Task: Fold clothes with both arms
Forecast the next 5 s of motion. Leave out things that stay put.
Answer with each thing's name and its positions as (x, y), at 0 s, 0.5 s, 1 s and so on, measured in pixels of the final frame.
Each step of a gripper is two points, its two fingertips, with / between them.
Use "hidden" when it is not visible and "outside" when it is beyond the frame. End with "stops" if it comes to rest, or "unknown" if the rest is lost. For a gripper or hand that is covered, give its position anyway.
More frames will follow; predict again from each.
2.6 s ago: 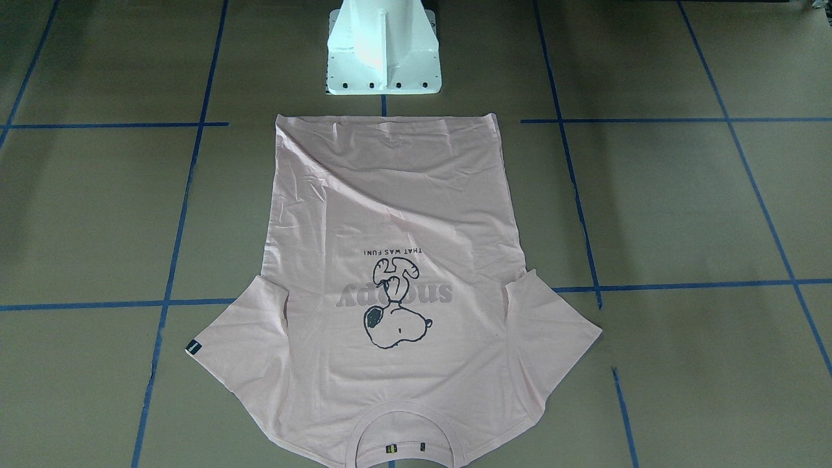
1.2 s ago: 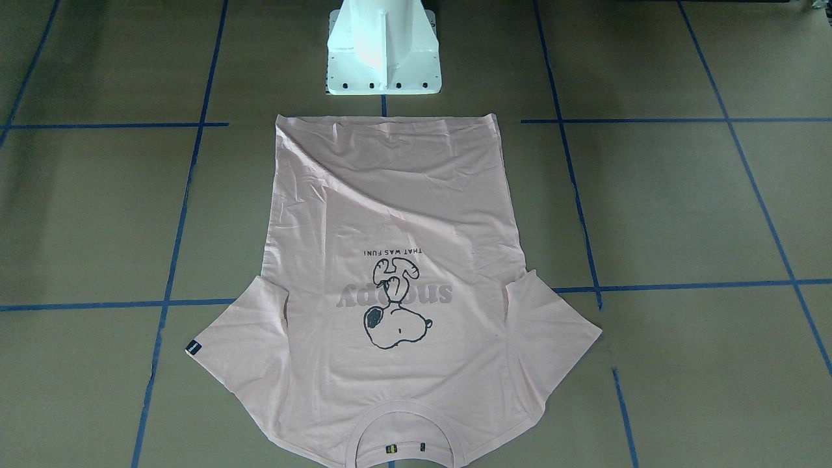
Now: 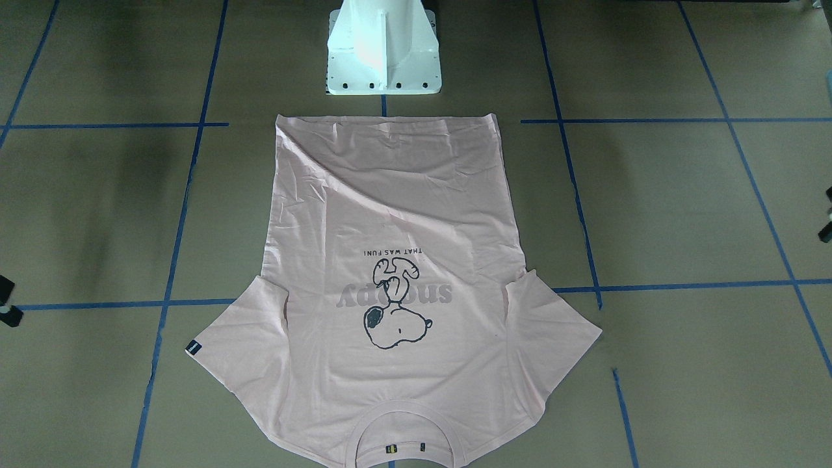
robot's left gripper: outside/(831, 241) outside/(776, 242) outside/(774, 241) outside/(775, 242) outside/(775, 242) outside/(775, 242) outside/(776, 242) outside/(776, 242) outside/(776, 243) outside/(773, 246) (758, 295)/(706, 271)
robot's right gripper: (11, 320)/outside (158, 355)/(108, 360) (201, 355)/(165, 356) (214, 349)/(181, 350) (214, 347)/(184, 347) (202, 348)/(193, 349) (200, 350)/(199, 350) (262, 342)/(261, 342) (313, 339)/(312, 339) (348, 336)/(305, 332) (275, 356)/(214, 362)

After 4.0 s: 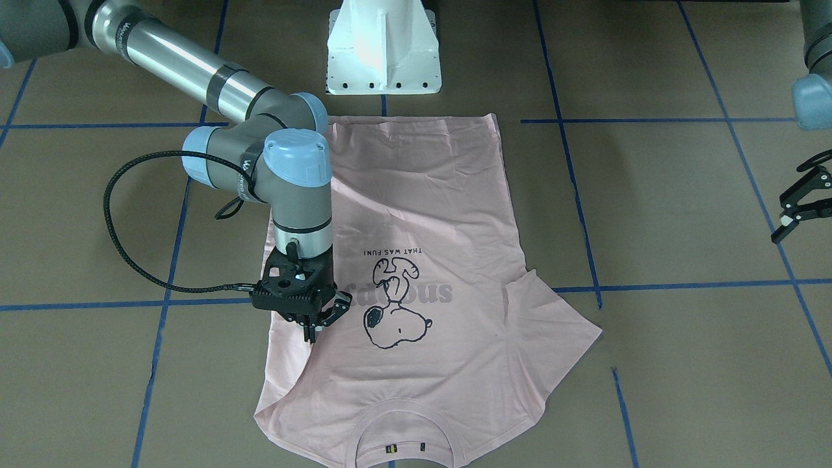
robot's left gripper: outside/(776, 243) outside/(774, 245) (761, 294)/(709, 270) (661, 307)/(622, 298) (617, 328)/(587, 325) (613, 339)/(586, 338) (604, 340)/(583, 338) (588, 335)/(588, 335) (561, 330)/(560, 329) (497, 323)/(496, 323) (486, 325)/(468, 326)
robot's right gripper: (313, 339)/(311, 339) (347, 336)/(306, 332) (280, 355)/(219, 360) (143, 354)/(82, 372) (127, 349)/(67, 368) stops

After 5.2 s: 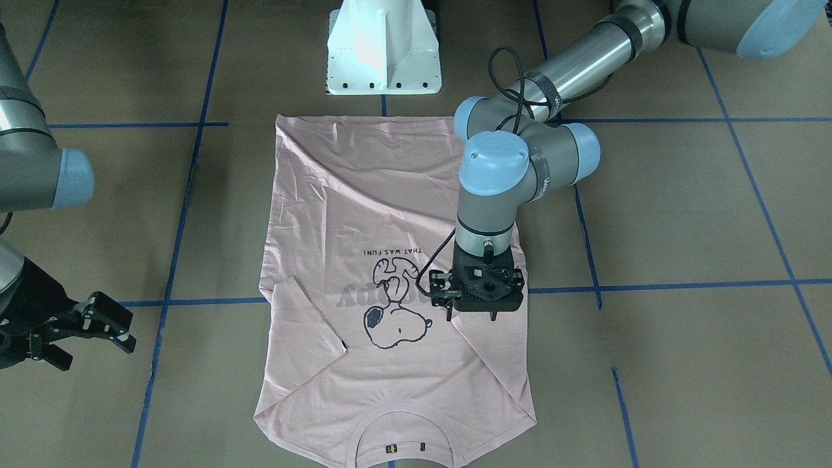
robot's left gripper: (488, 319)/(456, 319) (511, 261)/(460, 253) (507, 170)/(462, 158) (511, 126)/(473, 120) (502, 122)/(482, 121) (503, 125)/(485, 124) (498, 123)/(487, 122) (491, 120)/(490, 120) stops
robot's right gripper: (132, 348)/(73, 365) (202, 276)/(150, 283) (262, 156)/(218, 158) (293, 115)/(252, 117) (296, 111)/(255, 114) (296, 112)/(255, 114) (296, 112)/(255, 115) (297, 111)/(257, 114) (300, 113)/(266, 113) (294, 120)/(272, 119) (291, 123)/(270, 122)

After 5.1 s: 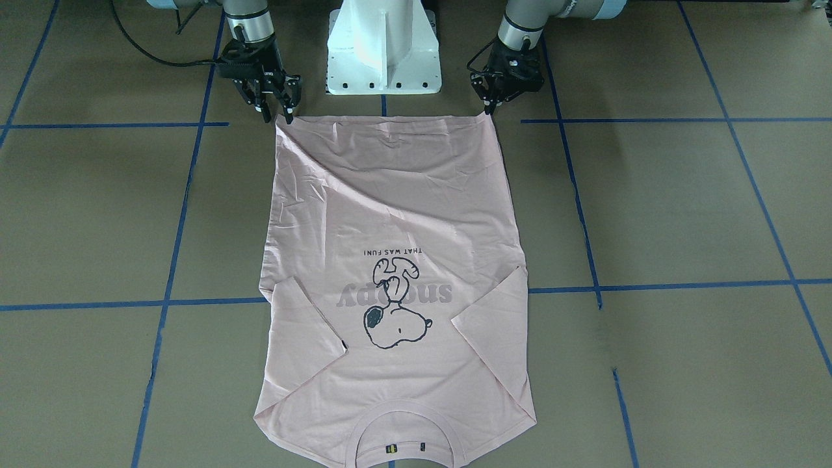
pink Snoopy T-shirt: (394, 294) (394, 294) (394, 293) (393, 286) (387, 229) (385, 218) (387, 250) (388, 260) (389, 269) (390, 277) (390, 277)
robot's left gripper: (488, 114)/(487, 114) (487, 114)/(487, 114) (487, 114)/(486, 114) (483, 103)/(482, 103) (480, 34)/(479, 34) (474, 22)/(474, 22) (490, 118)/(489, 118) (517, 204)/(516, 204) (540, 294)/(537, 294) (588, 334)/(548, 327) (588, 297)/(535, 286)
robot's right gripper: (290, 124)/(270, 122) (289, 125)/(272, 124) (283, 124)/(283, 124) (282, 118)/(282, 118) (259, 50)/(258, 50) (259, 30)/(258, 30) (264, 124)/(264, 124) (250, 229)/(249, 229) (252, 330)/(248, 329) (235, 385)/(194, 382) (225, 365)/(167, 367)

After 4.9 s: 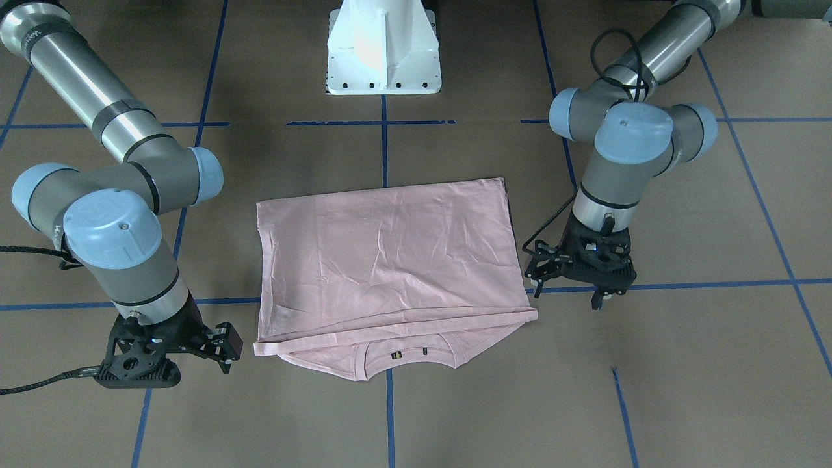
pink Snoopy T-shirt: (390, 277) (390, 277) (390, 277) (390, 277) (395, 277) (406, 278) (417, 278) (449, 301) (482, 325) (499, 338) (499, 338)
robot's left gripper: (591, 305)/(538, 294) (546, 225)/(501, 214) (506, 186)/(473, 182) (503, 182)/(477, 179) (505, 183)/(481, 181) (494, 183)/(493, 183) (541, 208)/(541, 208) (610, 311)/(609, 311) (648, 406)/(648, 406) (665, 401)/(630, 391) (672, 391)/(614, 374)
robot's right gripper: (227, 368)/(168, 369) (219, 349)/(161, 352) (217, 342)/(159, 346) (216, 337)/(158, 340) (214, 336)/(156, 340) (213, 336)/(155, 340) (214, 336)/(156, 339) (216, 334)/(158, 338) (222, 329)/(165, 332) (292, 308)/(242, 307) (356, 290)/(328, 287)

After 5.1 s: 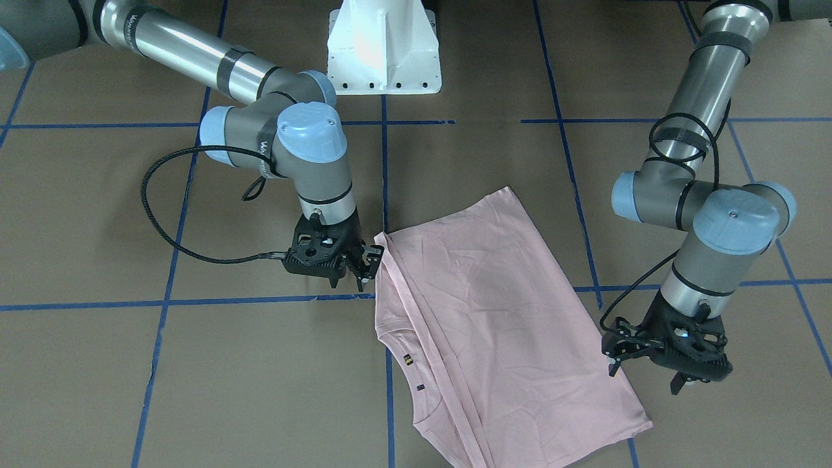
pink Snoopy T-shirt: (499, 338) (499, 338) (499, 338) (499, 338) (497, 336) (487, 331) (464, 318) (442, 295) (421, 269) (404, 248) (404, 248)
robot's left gripper: (671, 390)/(614, 373) (668, 389)/(611, 371) (670, 384)/(613, 367) (670, 383)/(614, 366) (670, 383)/(614, 366) (670, 383)/(613, 366) (662, 378)/(606, 360) (616, 352)/(562, 336) (548, 262)/(502, 248) (509, 158)/(470, 151) (479, 133)/(459, 132)
robot's right gripper: (361, 288)/(336, 285) (387, 276)/(368, 274) (392, 269)/(376, 268) (392, 264)/(377, 263) (388, 263)/(377, 262) (381, 262)/(379, 262) (363, 244)/(361, 244) (341, 185)/(339, 185) (335, 152)/(333, 152) stops

